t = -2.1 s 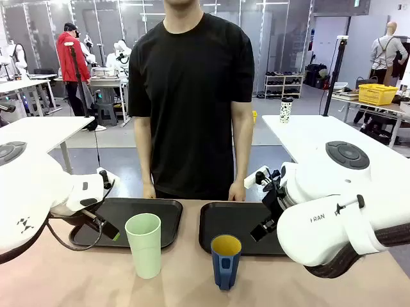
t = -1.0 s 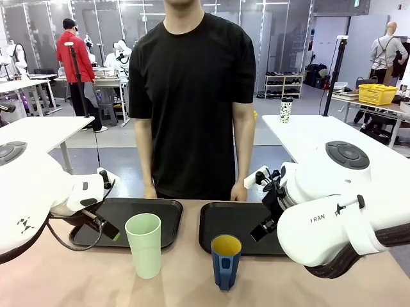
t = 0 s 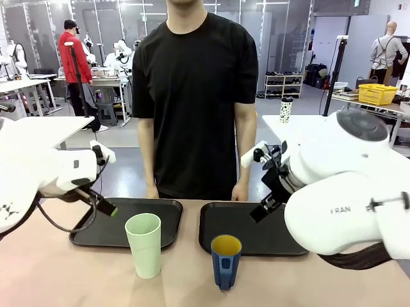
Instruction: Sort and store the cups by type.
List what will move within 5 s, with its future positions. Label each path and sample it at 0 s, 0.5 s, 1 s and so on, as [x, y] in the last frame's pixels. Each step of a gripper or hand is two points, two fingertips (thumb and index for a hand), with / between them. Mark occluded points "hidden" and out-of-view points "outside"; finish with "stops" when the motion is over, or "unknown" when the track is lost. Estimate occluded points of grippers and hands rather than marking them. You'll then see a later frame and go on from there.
hand on the left: [158, 202]/[153, 209] [159, 202]/[154, 209] [159, 202]/[153, 209] [158, 202]/[153, 208] [156, 189]/[149, 196] [154, 145]/[140, 157] [167, 169]/[151, 191] [168, 169]/[154, 190] [168, 169]/[152, 188] [172, 169]/[154, 188] [174, 169]/[156, 188]
hand on the right: [232, 200]/[239, 205] [232, 200]/[239, 205] [232, 200]/[239, 205] [231, 200]/[238, 205] [231, 200]/[238, 204] [231, 198]/[238, 201] [229, 191]/[233, 194] [228, 191]/[232, 196] [232, 198]/[237, 202] [238, 201]/[244, 205] [239, 200]/[245, 205]
robot's left gripper: [114, 211]/[93, 195] [114, 192]/[92, 175] [114, 192]/[91, 175] [110, 192]/[88, 176] [77, 195]/[51, 187] [78, 200]/[53, 194] [81, 199]/[55, 194] [80, 199]/[55, 194] [80, 199]/[55, 194] [77, 208]/[56, 197] [41, 233]/[44, 208]
robot's right gripper: [276, 197]/[254, 216] [280, 180]/[256, 201] [280, 180]/[256, 201] [282, 181]/[257, 201] [306, 195]/[281, 207] [310, 200]/[286, 206] stops

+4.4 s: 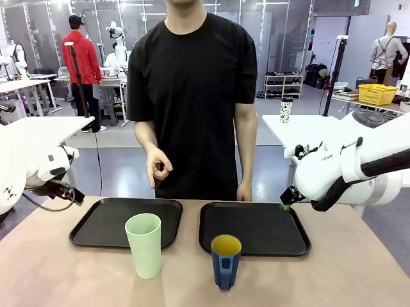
hand on the left: [171, 169]/[153, 188] [173, 169]/[155, 188] [176, 169]/[158, 187] [177, 169]/[160, 187] [177, 169]/[160, 187] [177, 169]/[159, 188] [178, 169]/[159, 187] [177, 169]/[158, 186] [177, 169]/[158, 186] [178, 170]/[159, 188] [180, 171]/[162, 189]
robot's left gripper: [80, 204]/[57, 196] [46, 227]/[43, 203] [30, 249]/[46, 221] [32, 251]/[48, 224] [38, 251]/[53, 224] [63, 255]/[77, 226] [82, 250]/[93, 221] [96, 245]/[106, 221] [98, 248]/[108, 225] [100, 250]/[110, 226] [107, 258]/[121, 235]

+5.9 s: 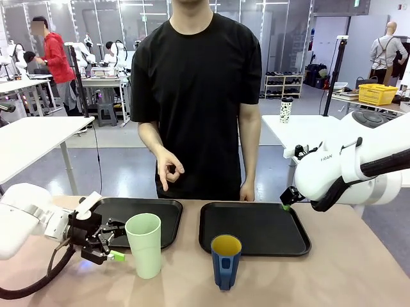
light green cup: [144, 245] [144, 245] [144, 245] [146, 245] [148, 247] [142, 238] [135, 227] [133, 225] [133, 225] [132, 225] [131, 222]
hand on the left: [183, 172]/[166, 190] [182, 173]/[164, 191] [181, 173]/[163, 191] [180, 173]/[162, 191] [180, 172]/[161, 190] [171, 184]/[158, 197] [162, 198]/[156, 205] [160, 201]/[155, 207] [157, 183]/[153, 187] [146, 121]/[145, 121] [151, 144]/[143, 155]
hand on the right: [241, 201]/[247, 206] [240, 201]/[247, 206] [240, 200]/[246, 205] [240, 200]/[246, 205] [239, 200]/[245, 205] [238, 201]/[245, 206] [238, 201]/[244, 206] [238, 201]/[244, 207] [237, 201]/[243, 206] [234, 200]/[241, 205] [231, 199]/[237, 203]
robot's left gripper: [126, 259]/[139, 237] [132, 261]/[146, 239] [140, 263]/[153, 241] [148, 266]/[162, 245] [154, 265]/[164, 250] [151, 266]/[164, 247] [142, 247]/[154, 226] [139, 247]/[151, 225] stops

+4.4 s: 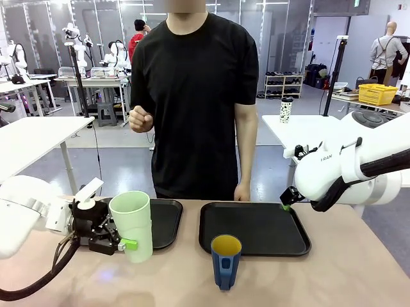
light green cup: [133, 225] [131, 222] [130, 219] [123, 198] [118, 180] [116, 180] [115, 184] [115, 189] [115, 197] [116, 203] [116, 203]
hand on the left: [145, 116]/[145, 114] [150, 139]/[144, 148] [155, 162]/[142, 181] [162, 165]/[146, 186] [166, 166]/[149, 187] [167, 166]/[150, 187] [167, 166]/[150, 187] [167, 167]/[150, 188] [167, 168]/[150, 189] [167, 170]/[151, 189] [165, 179]/[154, 191]
hand on the right: [235, 201]/[242, 206] [232, 199]/[238, 204] [229, 197]/[235, 201] [231, 199]/[237, 203] [234, 200]/[240, 204] stops
robot's left gripper: [139, 247]/[151, 226] [139, 247]/[151, 226] [138, 243]/[150, 223] [130, 217]/[139, 200] [125, 194]/[132, 180] [123, 190]/[131, 176] [123, 192]/[130, 178] [120, 203]/[130, 189] [120, 211]/[130, 198] [120, 217]/[130, 204] [119, 218]/[130, 204]

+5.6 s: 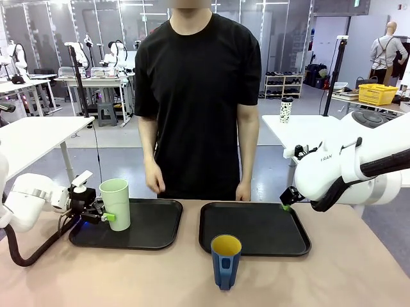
hand on the left: [163, 190]/[158, 193] [161, 198]/[156, 203] [160, 201]/[156, 207] [161, 201]/[156, 207] [161, 201]/[156, 207] [160, 201]/[155, 207] [159, 201]/[154, 207] [157, 201]/[152, 207] stops
hand on the right: [236, 200]/[243, 205] [236, 200]/[242, 205] [235, 200]/[242, 205] [235, 200]/[241, 204] [234, 200]/[240, 203] [233, 200]/[239, 203] [225, 190]/[234, 200] [208, 168]/[220, 190] [204, 167]/[218, 192] [204, 172]/[217, 197] [204, 175]/[217, 199]
robot's left gripper: [116, 219]/[128, 204] [109, 217]/[120, 202] [85, 216]/[95, 201] [77, 217]/[83, 200] [75, 218]/[82, 202] [74, 219]/[81, 202] [22, 223]/[34, 202] [10, 232]/[23, 210] stops
robot's right gripper: [310, 201]/[285, 207] [310, 201]/[285, 207] [310, 201]/[285, 207] [310, 201]/[285, 207] [310, 201]/[285, 206] [310, 201]/[285, 206] [310, 201]/[285, 207] [310, 201]/[285, 207] [310, 201]/[285, 207] [310, 201]/[285, 207] [308, 201]/[290, 217]

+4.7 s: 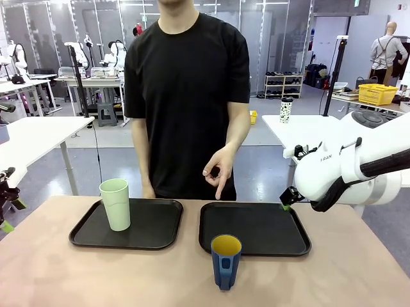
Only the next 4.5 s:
robot's right gripper: [310, 201]/[285, 207] [303, 197]/[294, 219] [284, 209]/[290, 235] [287, 210]/[295, 236] [284, 231]/[295, 257] [279, 246]/[290, 275] [262, 243]/[268, 271] [254, 250]/[262, 280] [251, 249]/[258, 277] [249, 243]/[255, 271]

